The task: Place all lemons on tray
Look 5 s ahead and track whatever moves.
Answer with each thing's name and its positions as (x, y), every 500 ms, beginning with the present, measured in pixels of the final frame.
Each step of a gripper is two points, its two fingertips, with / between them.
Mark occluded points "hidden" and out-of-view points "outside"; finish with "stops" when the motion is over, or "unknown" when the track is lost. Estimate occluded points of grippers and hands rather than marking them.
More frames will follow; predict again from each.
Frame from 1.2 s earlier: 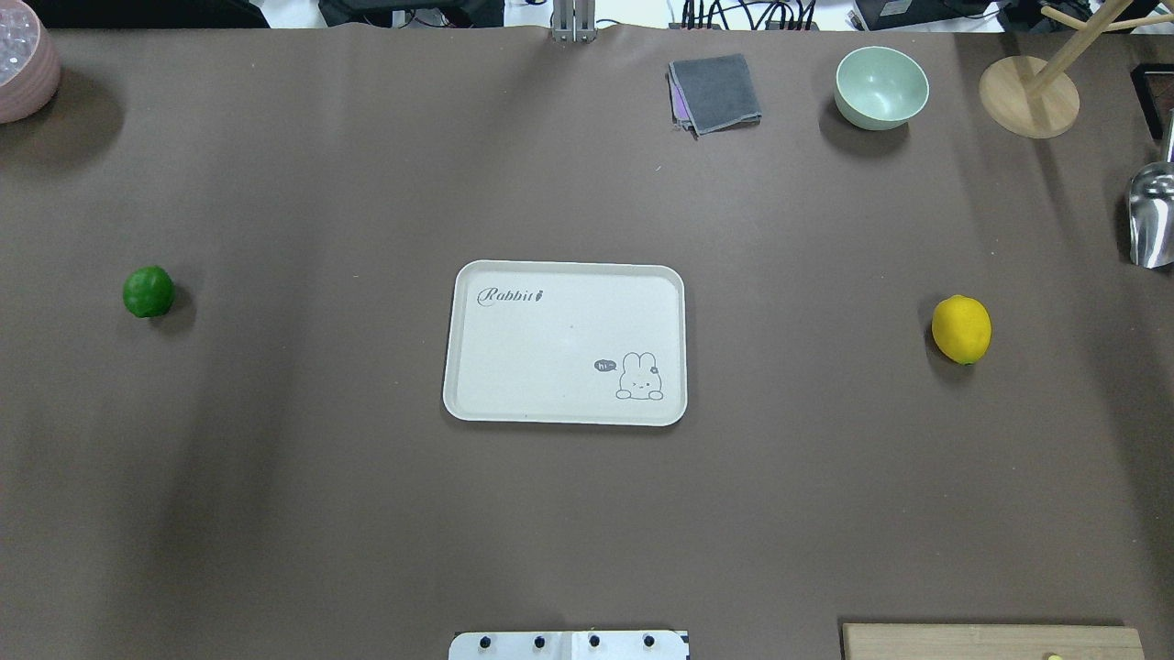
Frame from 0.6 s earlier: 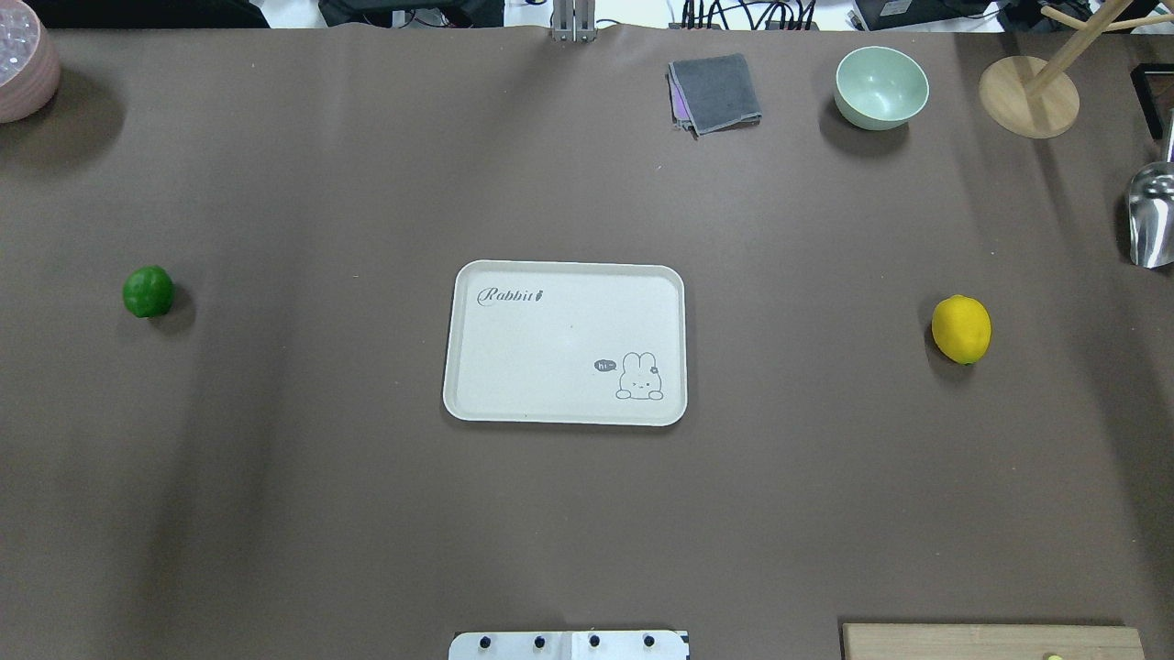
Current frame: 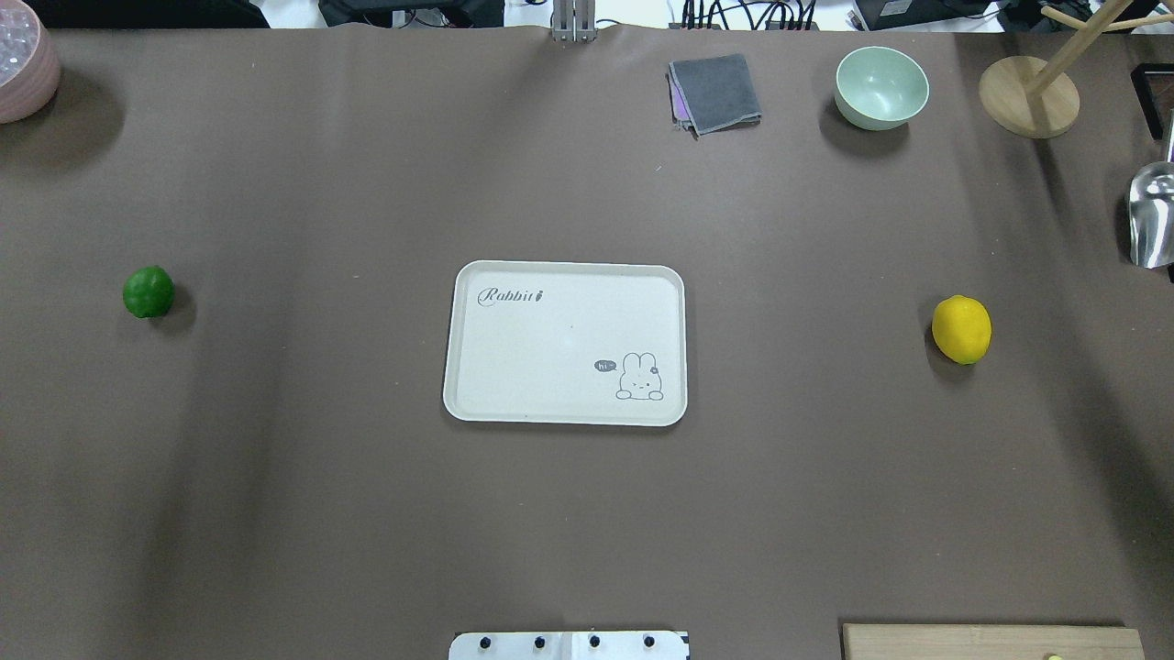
yellow lemon: (961, 328) (961, 328) (961, 328) (961, 328) (961, 328) (961, 328) (956, 330) (944, 328) (853, 298) (730, 301) (669, 303)
robot's left gripper: outside outside outside outside (8, 201)/(84, 209) (77, 216)/(145, 225) (95, 235)/(160, 245) (110, 255)/(173, 263) (121, 271)/(183, 276) (128, 288)/(186, 293) (141, 306)/(176, 307)
robot's right gripper: (1172, 278)/outside (1049, 268)/(1118, 272) (988, 268)/(1054, 268) (941, 294)/(1004, 290) (937, 315)/(998, 310) (934, 327)/(995, 321) (932, 336)/(985, 332) (922, 335)/(964, 331) (834, 297)/(873, 289) (703, 310)/(741, 296) (647, 313)/(681, 294)

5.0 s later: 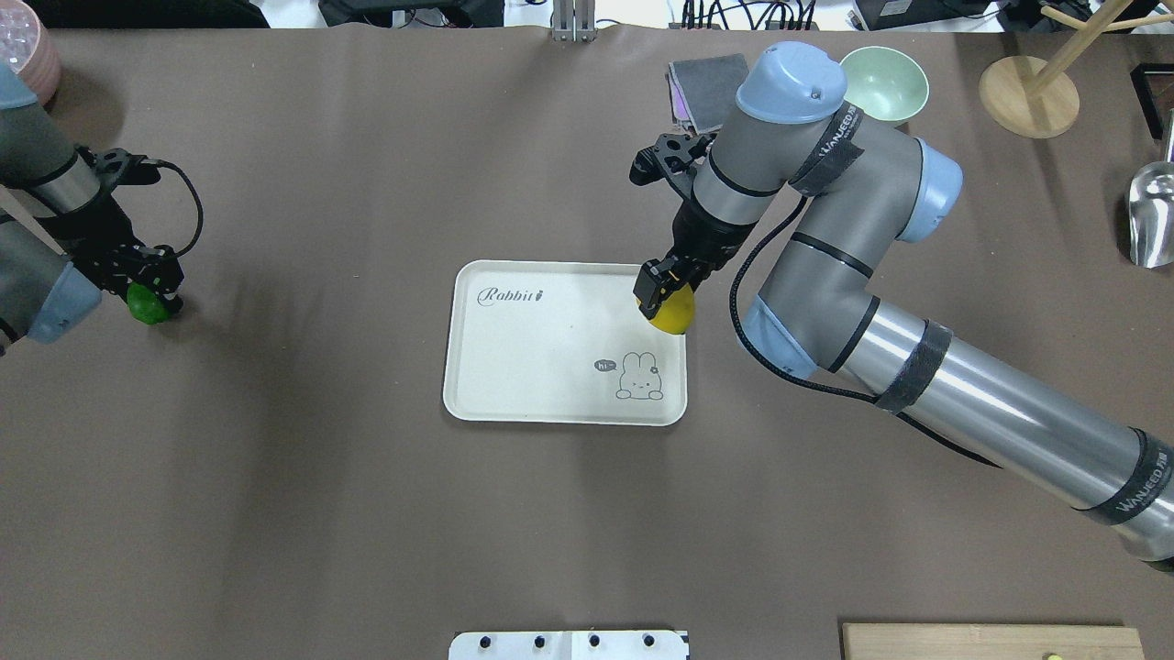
yellow lemon: (670, 302) (658, 311) (646, 320) (637, 326) stops
green lime: (150, 297) (216, 290) (281, 282) (352, 283) (441, 309) (505, 329) (513, 336) (492, 328) (492, 321) stops
robot's left gripper: (141, 306)/(178, 307) (145, 286)/(179, 284) (232, 253)/(265, 254) (355, 290)/(386, 291) (451, 312)/(483, 312) (503, 334)/(536, 337) (492, 333)/(544, 337) (427, 290)/(487, 289) (268, 198)/(336, 200) outside/(7, 171) outside
robot's right gripper: (649, 313)/(683, 294) (643, 328)/(674, 305) (641, 346)/(671, 323) (634, 332)/(677, 300) (682, 288)/(728, 261) (810, 280)/(854, 260) (901, 271)/(947, 254) (1016, 246)/(1079, 239) (1133, 238)/outside outside outside

